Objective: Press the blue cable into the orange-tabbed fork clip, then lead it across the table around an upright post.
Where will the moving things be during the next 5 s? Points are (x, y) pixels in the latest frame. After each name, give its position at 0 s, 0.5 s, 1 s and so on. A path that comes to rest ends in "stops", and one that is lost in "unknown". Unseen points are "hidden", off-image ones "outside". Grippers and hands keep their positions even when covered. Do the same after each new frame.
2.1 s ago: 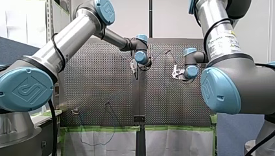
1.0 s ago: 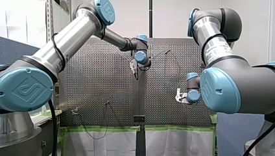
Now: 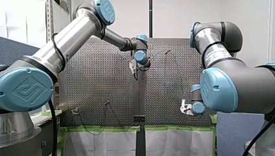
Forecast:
robot's left gripper: (148, 64) (148, 64) (148, 64) (146, 67) (145, 63) (149, 59) (154, 48) (154, 46) (151, 48) (153, 47) (157, 45)
robot's right gripper: (195, 111) (201, 118) (205, 120) stops

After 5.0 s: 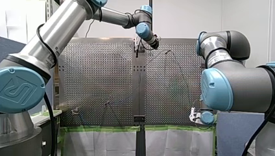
robot's left gripper: (157, 45) (158, 45) (157, 45) (154, 42) (151, 33) (147, 24) (142, 15) (143, 33) (142, 43) (139, 51) (136, 59)

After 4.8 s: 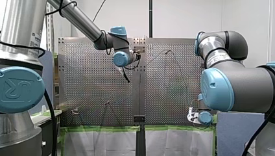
robot's left gripper: (137, 55) (133, 67) (128, 78) (123, 90) (124, 84) (120, 88) stops

